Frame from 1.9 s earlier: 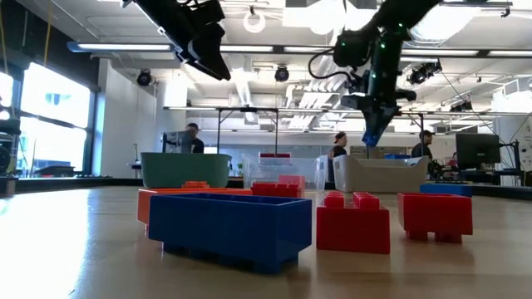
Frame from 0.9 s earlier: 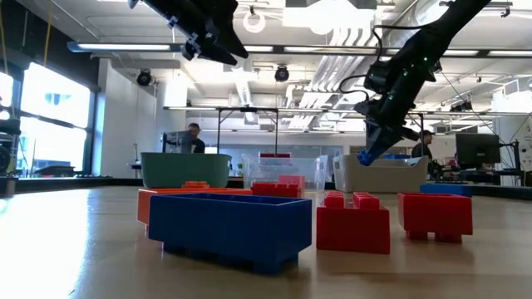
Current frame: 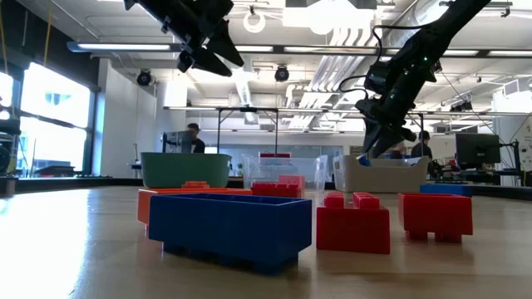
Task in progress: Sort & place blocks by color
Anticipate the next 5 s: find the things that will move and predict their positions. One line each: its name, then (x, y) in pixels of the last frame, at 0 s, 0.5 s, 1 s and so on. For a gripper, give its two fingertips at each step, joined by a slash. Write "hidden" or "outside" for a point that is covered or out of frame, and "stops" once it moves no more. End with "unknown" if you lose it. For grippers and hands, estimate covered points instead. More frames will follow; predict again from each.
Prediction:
small orange block: (195, 188) (195, 188) (195, 188) (195, 188) (195, 188) (196, 188) (217, 174) (252, 148) (265, 134) (264, 154) (264, 175)
robot's left gripper: (233, 75)/(243, 65) (224, 85)/(232, 75) (215, 116)/(219, 111) (207, 148)/(199, 147) (199, 179)/(189, 183) (200, 194)/(191, 199) (212, 188)/(209, 189) (266, 136)/(267, 136) (266, 136)/(271, 135) (263, 147)/(270, 148) (261, 146)/(272, 146)
robot's right gripper: (365, 153)/(373, 158) (357, 132)/(368, 139) (352, 121)/(363, 129) (345, 120)/(357, 127) (343, 118)/(355, 125) (343, 118)/(355, 125) (342, 118)/(353, 125) (340, 119)/(350, 126) (329, 115)/(339, 121) (325, 112)/(335, 119) (343, 120)/(353, 127)

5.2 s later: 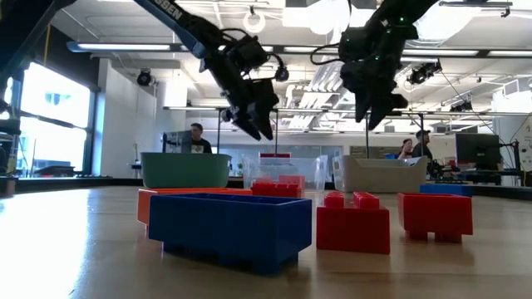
blue block: hidden hidden hidden hidden hidden hidden hidden hidden hidden (526, 149) (457, 118)
robot's left gripper: (261, 139)/(272, 138) (274, 111)/(283, 110) (266, 115)/(270, 114) (270, 111)/(273, 109) (273, 108)/(277, 105) (262, 109)/(269, 103) (252, 103)/(260, 92) (252, 96)/(259, 82) (256, 96)/(257, 85) (274, 97)/(270, 89) (279, 103)/(271, 97)
robot's right gripper: (359, 123)/(369, 130) (405, 120)/(414, 127) (476, 102)/(478, 114) outside outside outside outside outside outside outside (437, 112)/(441, 118)

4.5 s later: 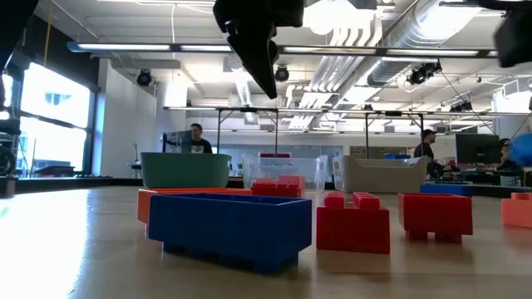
blue block: (526, 149) (457, 118) (400, 94) (394, 102) (387, 119) (380, 137) (377, 151) hidden hidden hidden hidden
long red block: (279, 191) (279, 191) (279, 191) (279, 191) (279, 191) (279, 191) (279, 191) (280, 191) (284, 178) (293, 146) (247, 147)
robot's left gripper: (274, 97)/(270, 89) (279, 103)/(271, 97) (278, 123)/(268, 120) (286, 138)/(278, 137) (291, 139)/(282, 137) (293, 159)/(283, 160) (287, 189)/(277, 193) (283, 198)/(278, 201) (294, 183)/(291, 184) (298, 148)/(298, 149) (248, 148)/(251, 150)
robot's right gripper: outside (437, 112)/(441, 118) (415, 105)/(423, 103) (405, 110)/(411, 107) (387, 121)/(393, 120) (385, 144)/(392, 144) (382, 157)/(388, 157) (380, 157)/(391, 156) (382, 144)/(391, 144) (383, 129)/(390, 129) (382, 128)/(390, 129)

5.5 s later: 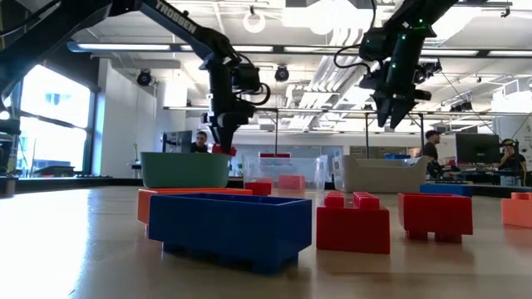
long red block: (224, 150) (215, 144) (207, 131) (205, 129) hidden hidden hidden hidden hidden hidden hidden
green bin: (185, 170) (175, 170) (171, 170) stops
robot's left gripper: (223, 152)/(226, 154) (209, 153)/(212, 154) (203, 127)/(206, 126) (200, 140)/(204, 139) (187, 142)/(193, 143) (188, 138)/(196, 137) (198, 120)/(205, 117) (182, 135)/(189, 133) (144, 163)/(150, 165) (139, 168)/(143, 172) (137, 166)/(140, 171)
robot's right gripper: (381, 128)/(391, 129) (380, 126)/(392, 130) (379, 126)/(391, 130) (375, 124)/(387, 128) (374, 124)/(385, 128) (374, 124)/(385, 128) (375, 124)/(385, 128) (374, 124)/(383, 128) (369, 123)/(379, 127) stops

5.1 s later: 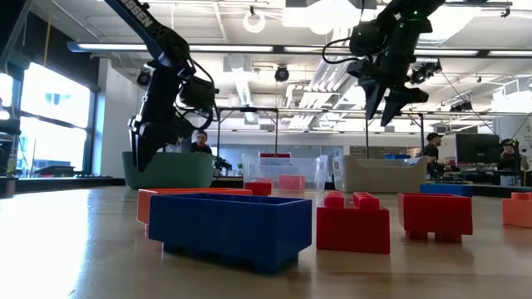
blue block: (446, 191) (446, 191) (446, 191) (446, 191) (446, 191) (446, 191) (446, 191) (442, 190) (381, 139) (367, 137) hidden
robot's left gripper: (137, 166)/(140, 171) (163, 144)/(167, 143) (171, 127)/(175, 123) (179, 122)/(182, 116) (184, 119)/(188, 112) (185, 119)/(189, 112) (185, 119)/(188, 113) (185, 119)/(188, 113) (186, 119)/(189, 113) (186, 119)/(189, 113) (190, 117)/(192, 110)
robot's right gripper: (369, 121)/(382, 126) (372, 113)/(384, 120) (404, 112)/(416, 117) (483, 148)/(486, 145) (479, 158)/(487, 158) (428, 163)/(444, 166) (445, 198)/(462, 196) (447, 200)/(454, 200) (369, 143)/(377, 145) (357, 128)/(364, 128) (369, 163)/(378, 163)

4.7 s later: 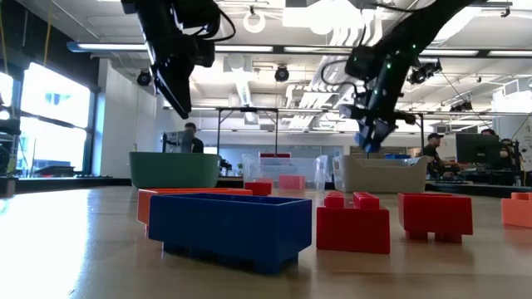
robot's left gripper: (187, 118)/(189, 112) (191, 116)/(192, 109) (191, 117)/(194, 111) (192, 114)/(203, 101) (189, 101)/(205, 83) (186, 78)/(202, 51) (190, 81)/(205, 46) (200, 135)/(218, 105) (195, 180)/(212, 157) (203, 182)/(223, 159) (213, 221)/(233, 209)
robot's right gripper: (363, 148)/(370, 149) (366, 163)/(379, 164) (352, 144)/(368, 147) (341, 102)/(355, 104) (336, 95)/(351, 98) (331, 92)/(348, 96) (323, 84)/(341, 91) (320, 79)/(339, 86) (322, 79)/(341, 86) stops

